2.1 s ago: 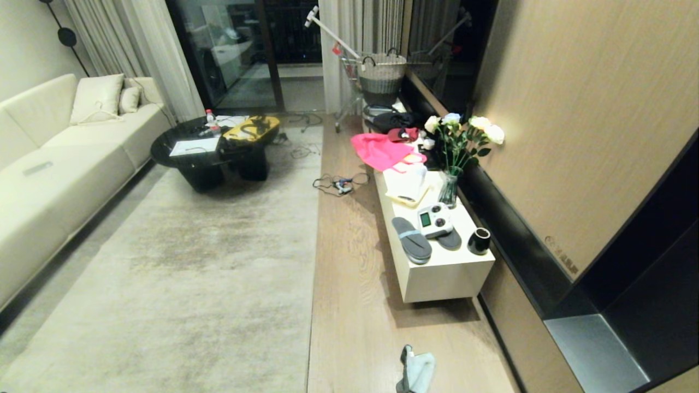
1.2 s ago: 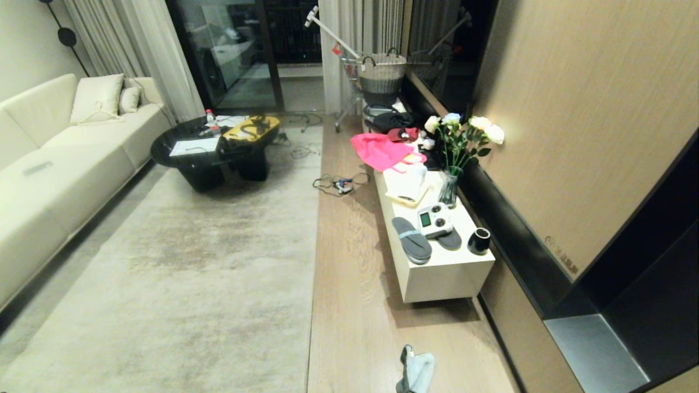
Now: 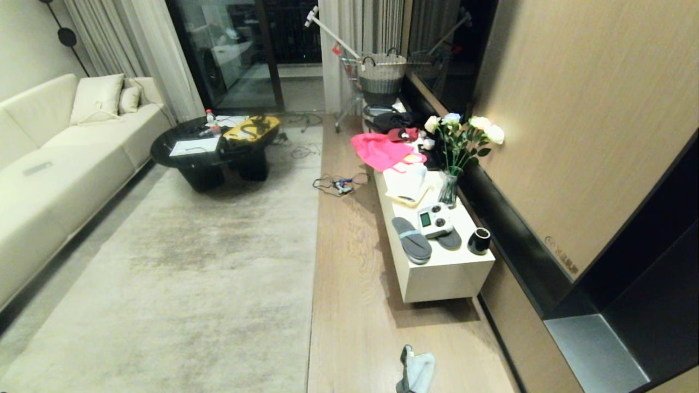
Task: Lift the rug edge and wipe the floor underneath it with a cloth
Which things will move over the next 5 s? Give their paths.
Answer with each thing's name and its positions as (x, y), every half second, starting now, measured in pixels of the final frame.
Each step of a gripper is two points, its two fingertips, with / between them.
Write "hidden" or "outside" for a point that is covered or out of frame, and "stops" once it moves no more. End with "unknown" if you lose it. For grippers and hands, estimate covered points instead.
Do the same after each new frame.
light blue and dark grey cloth: (416, 372) (417, 370) (417, 368) (419, 364) (421, 359) (423, 352) (426, 344) (429, 336) stops

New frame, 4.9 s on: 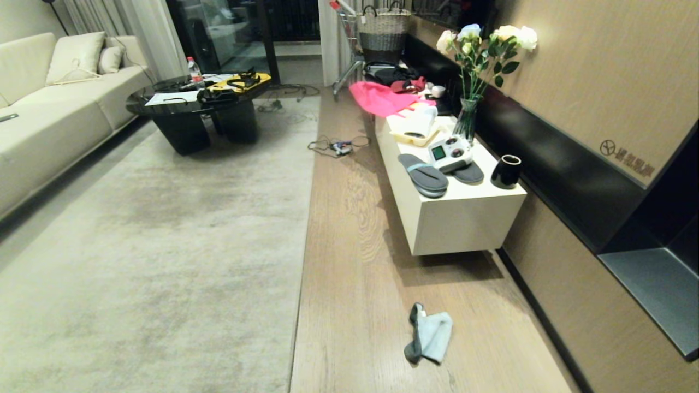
light blue and dark grey cloth: (429, 335) (429, 335) (430, 326) (431, 310) (432, 294) (434, 276) (437, 262) (439, 252) (442, 242) (446, 229) (452, 215)

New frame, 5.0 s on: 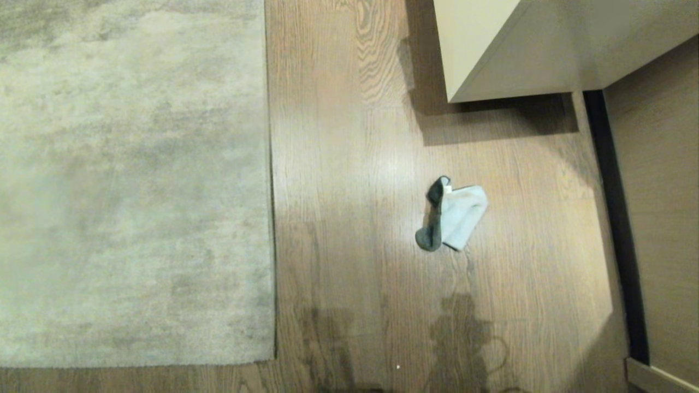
light blue and dark grey cloth: (452, 215) (459, 201) (469, 186) (482, 170) (487, 165) stops
robot's right gripper: outside outside outside outside outside outside outside outside outside (625, 295)/(626, 294) (559, 222)/(578, 212)

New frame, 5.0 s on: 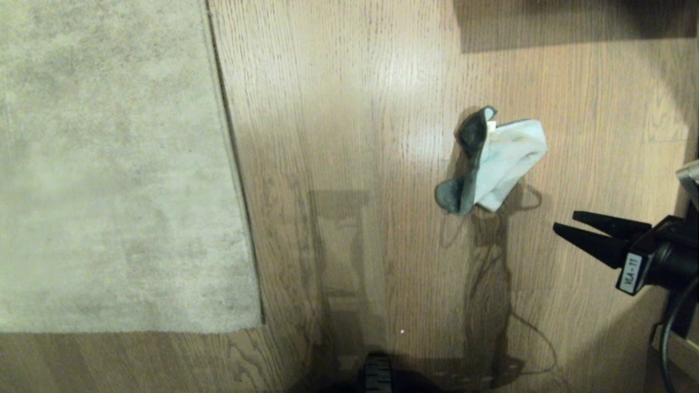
robot's right gripper: (559, 222)/(578, 212) (497, 209)/(527, 190) (457, 191)/(490, 170) (441, 184)/(476, 164) (426, 190)/(461, 169) (425, 181)/(464, 163) (434, 170)/(460, 159) (450, 166)/(450, 166) (460, 165)/(461, 165) (481, 156)/(482, 156) (476, 164)/(501, 156)

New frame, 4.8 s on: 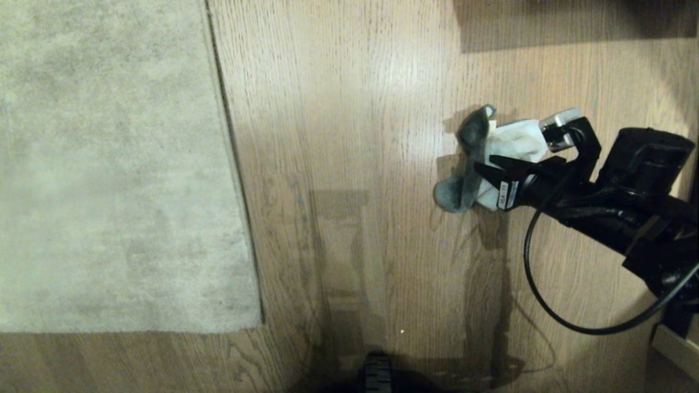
light blue and dark grey cloth: (490, 162) (491, 161) (491, 160) (485, 162) (481, 166) (495, 162) (546, 163) (635, 190) (672, 276) (677, 340) (676, 366)
robot's right gripper: (478, 161)/(494, 156) (473, 157)/(508, 148) (458, 157)/(498, 147) (462, 159)/(487, 152) (472, 156)/(475, 156) (490, 145)/(494, 144) (555, 145)/(559, 144) (660, 168)/(666, 168) outside outside outside

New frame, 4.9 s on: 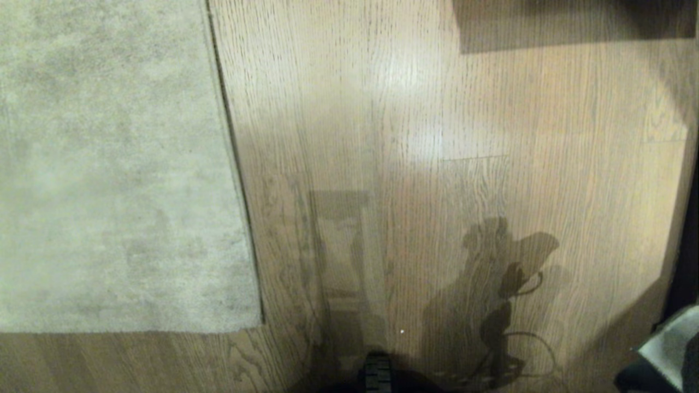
robot's left gripper: outside outside outside outside outside outside outside outside outside (108, 362)/(110, 362) (219, 294)/(220, 294)

